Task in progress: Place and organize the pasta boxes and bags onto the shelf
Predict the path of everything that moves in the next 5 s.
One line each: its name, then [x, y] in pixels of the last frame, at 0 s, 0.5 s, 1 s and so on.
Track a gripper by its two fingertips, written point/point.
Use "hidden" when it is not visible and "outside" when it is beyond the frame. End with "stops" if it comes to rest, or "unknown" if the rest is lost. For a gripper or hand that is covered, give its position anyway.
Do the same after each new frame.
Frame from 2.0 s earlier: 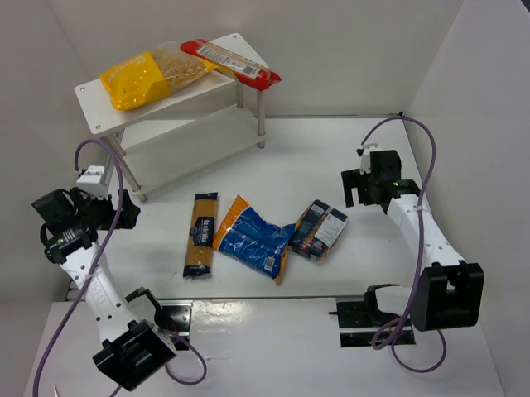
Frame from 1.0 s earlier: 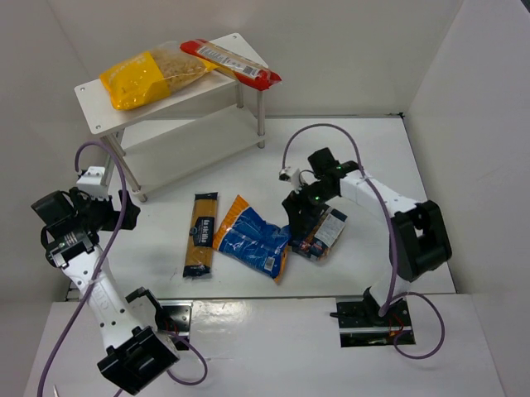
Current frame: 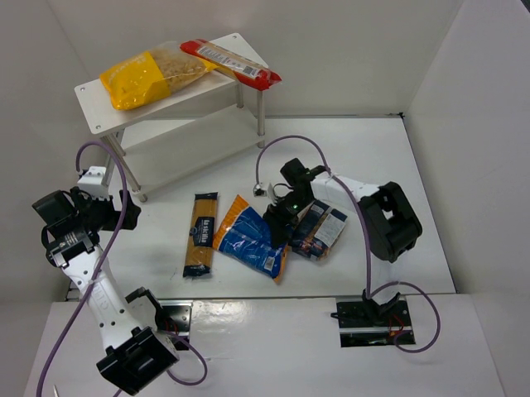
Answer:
blue and orange pasta bag: [253, 240] [249, 243] [260, 225] [282, 189] [277, 186] [260, 178] [248, 193] [228, 171] [240, 157] [240, 148] [232, 143]
robot's left gripper: [108, 205]/[139, 208] [110, 205]/[140, 207] [115, 204]/[145, 208] [127, 202]/[156, 210] [147, 200]/[172, 214] [192, 207]/[201, 229] [155, 195]/[179, 216] [133, 196]/[163, 207] [102, 200]/[138, 201] [88, 202]/[125, 197] [88, 202]/[125, 197]
robot's right gripper: [271, 247]/[276, 230] [265, 249]/[267, 242] [263, 240]/[263, 237] [280, 197]/[281, 194] [277, 190]/[278, 187] [262, 181]/[262, 178] [240, 199]/[241, 195] [231, 185]/[232, 181] [244, 174]/[244, 170] [241, 159]/[240, 156] [234, 158]/[233, 155]

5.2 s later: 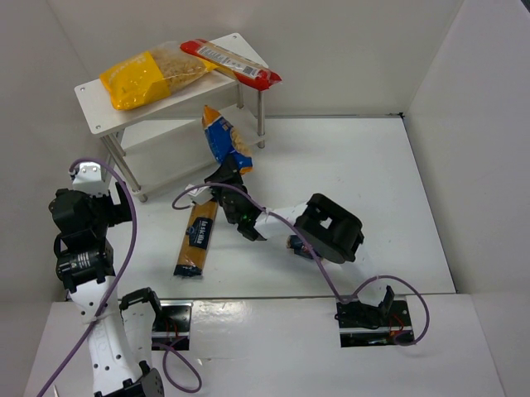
blue and orange pasta bag: [227, 141] [222, 144] [218, 136] [218, 120] [222, 117] [226, 128] [226, 127] [222, 124] [224, 125] [226, 131] [227, 137]
robot's right gripper: [231, 155]/[230, 153] [228, 162]/[227, 160] [221, 152]/[221, 149] [223, 120]/[225, 118] [220, 114]/[223, 111] [229, 138]/[230, 136] [228, 138]/[229, 135] [224, 133]/[225, 131] [216, 125]/[222, 117] [214, 126]/[225, 111] [225, 150]/[234, 133]

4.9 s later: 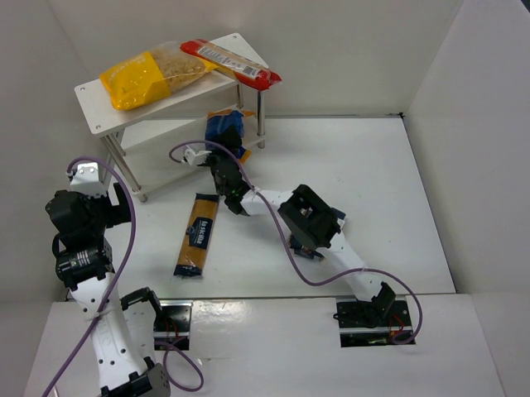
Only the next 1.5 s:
robot's left gripper: [89, 204]/[125, 199] [89, 204]/[126, 199] [94, 202]/[130, 199] [113, 200]/[146, 202]
robot's right gripper: [222, 141]/[231, 125] [226, 160]/[239, 141] [282, 165]/[307, 147] [339, 174]/[368, 169]

